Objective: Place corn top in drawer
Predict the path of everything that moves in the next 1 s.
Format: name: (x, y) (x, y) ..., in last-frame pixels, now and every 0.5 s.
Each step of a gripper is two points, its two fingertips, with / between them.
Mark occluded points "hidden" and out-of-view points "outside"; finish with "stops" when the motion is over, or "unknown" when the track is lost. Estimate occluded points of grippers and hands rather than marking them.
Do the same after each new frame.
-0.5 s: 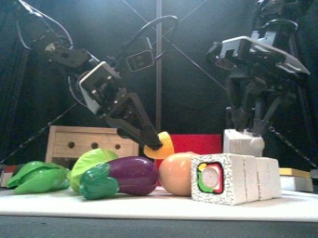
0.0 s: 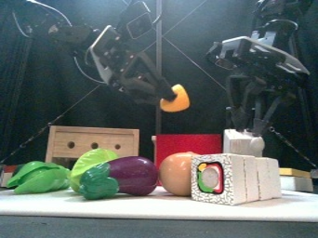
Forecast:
yellow toy corn top: (176, 99) (180, 124) (181, 130)
left gripper: (174, 97)/(168, 102) (181, 123)/(176, 126) (182, 130)/(177, 132)

